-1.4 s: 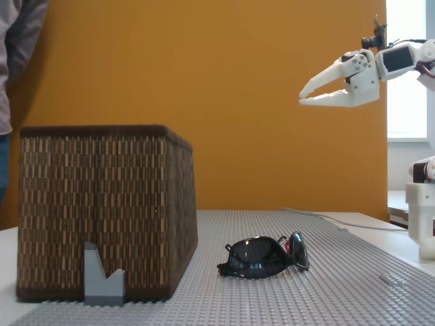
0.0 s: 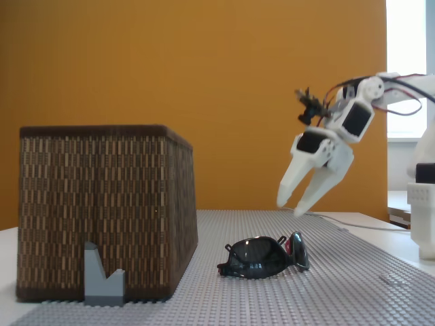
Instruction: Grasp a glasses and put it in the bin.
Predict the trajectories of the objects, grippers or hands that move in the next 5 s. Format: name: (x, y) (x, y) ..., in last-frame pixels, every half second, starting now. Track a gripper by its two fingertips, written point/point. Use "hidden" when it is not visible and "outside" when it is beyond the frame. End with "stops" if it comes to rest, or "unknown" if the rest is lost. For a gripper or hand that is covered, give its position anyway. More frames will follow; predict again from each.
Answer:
black sunglasses: (264, 256) (264, 256) (267, 256) (272, 243) (247, 210) (203, 169) (159, 128) hidden hidden hidden hidden
gripper: (294, 216)/(280, 206) (287, 230)/(268, 219) (319, 244)/(300, 238) (315, 247)/(313, 246) (296, 173)/(296, 173) (259, 93)/(259, 93) (194, 130)/(194, 130) (173, 155)/(169, 147) (189, 115)/(184, 94) (255, 97)/(250, 76) (277, 111)/(270, 91)

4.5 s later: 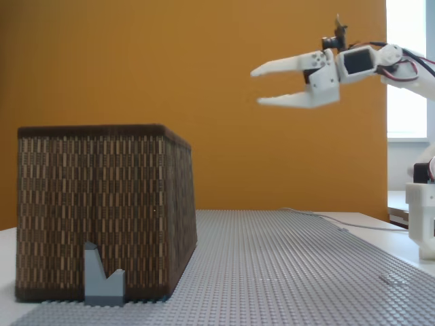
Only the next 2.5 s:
gripper: (255, 97)/(250, 76) (277, 111)/(270, 91) (266, 127)/(258, 110) (273, 112)/(265, 95) (272, 77)/(271, 60) (277, 74)/(276, 55)

